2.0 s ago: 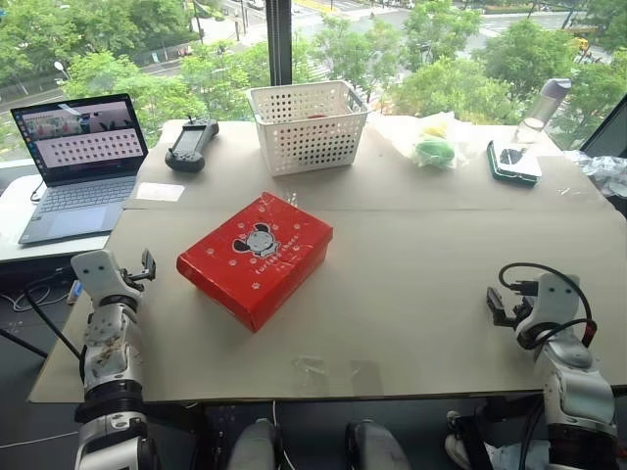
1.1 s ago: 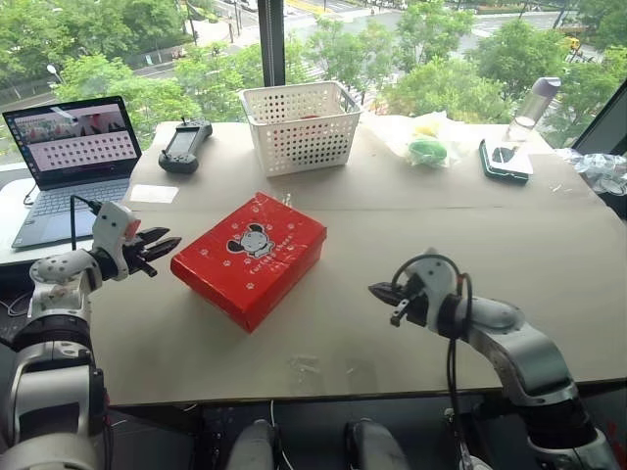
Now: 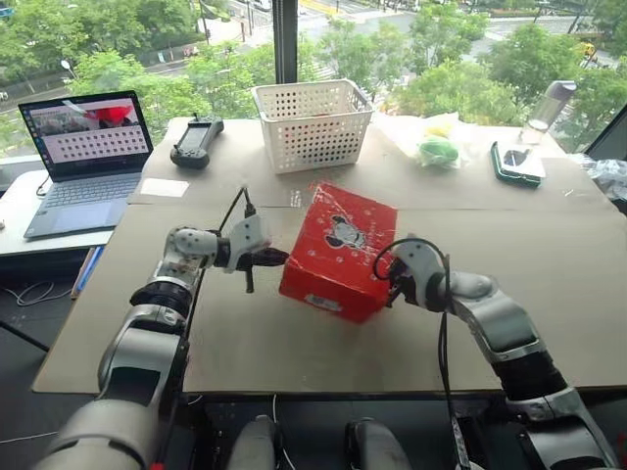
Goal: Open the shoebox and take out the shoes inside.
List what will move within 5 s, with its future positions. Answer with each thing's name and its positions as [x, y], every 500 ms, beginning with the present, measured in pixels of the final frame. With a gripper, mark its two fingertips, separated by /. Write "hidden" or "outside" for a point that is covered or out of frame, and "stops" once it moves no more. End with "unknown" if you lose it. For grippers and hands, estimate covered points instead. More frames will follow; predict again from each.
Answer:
red shoebox with hinged lid: [340, 252] [357, 266] [351, 268] [351, 268] [351, 268] [337, 261] [321, 257] [300, 257] [312, 276] stops
left gripper: [290, 258]/[289, 255] [313, 296]/[312, 293] [275, 272]/[274, 269] [247, 267]/[247, 264] [219, 262]/[219, 258] [223, 253]/[222, 249] [222, 238]/[221, 234] [194, 211]/[194, 208] [210, 231]/[209, 227] [246, 243]/[245, 240] [261, 258]/[260, 255]
right gripper: [373, 278]/[378, 273] [406, 277]/[409, 272] [402, 280]/[406, 276] [396, 273]/[398, 269] [391, 265]/[391, 261] [375, 242]/[375, 238] [357, 222]/[357, 218] [343, 216]/[344, 212] [342, 220]/[343, 216] [357, 225]/[364, 217] [350, 241]/[367, 223]

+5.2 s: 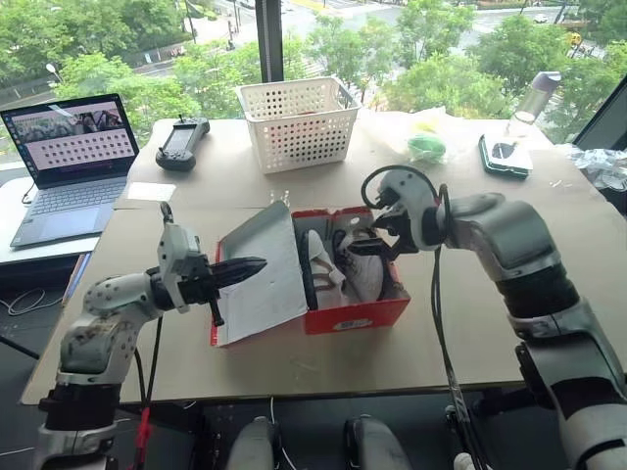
white shoe with dark laces: [360, 263] [360, 263] [361, 262] [364, 260] [367, 258] [367, 245] [389, 195] [427, 193] [465, 236] [470, 236] [473, 237]
left gripper: [266, 264]/[266, 260] [270, 260]/[269, 256] [272, 256]/[271, 252] [272, 254]/[271, 251] [273, 252]/[272, 249] [274, 252]/[273, 249] [274, 253]/[273, 249] [273, 254]/[272, 250] [273, 256]/[272, 252] [277, 256]/[276, 252] [280, 256]/[279, 252]
right gripper: [347, 248]/[367, 225] [344, 258]/[360, 234] [341, 259]/[353, 238] [347, 254]/[355, 239] [353, 250]/[357, 240] [357, 232]/[360, 225] [384, 183]/[387, 176] [426, 186]/[429, 178] [466, 234]/[471, 225] [410, 220]/[420, 208] [350, 219]/[362, 207]

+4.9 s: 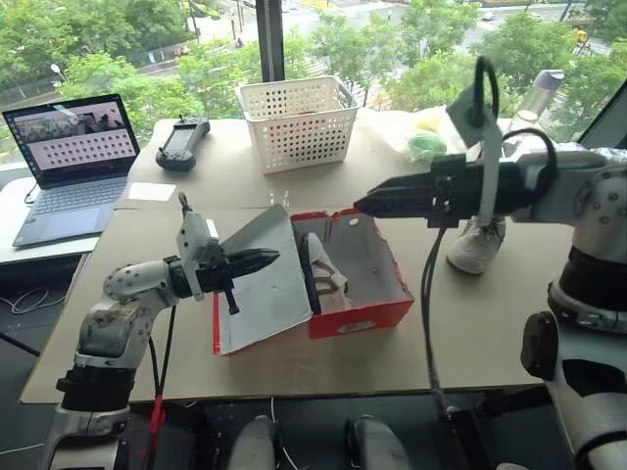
white shoe with straps: [320, 278] [320, 278] [317, 277] [316, 275] [339, 242] [414, 167] [485, 194] [528, 236] [517, 238] [516, 242] [520, 252]
right gripper: [354, 206]/[366, 193] [335, 274]/[344, 263] [313, 282]/[320, 272] [314, 280]/[318, 272] [338, 248]/[342, 241] [410, 178]/[412, 171] [476, 200]/[478, 183] [515, 236]/[517, 208] [511, 234]/[515, 211] [511, 207]/[518, 199] [476, 203]/[491, 196]

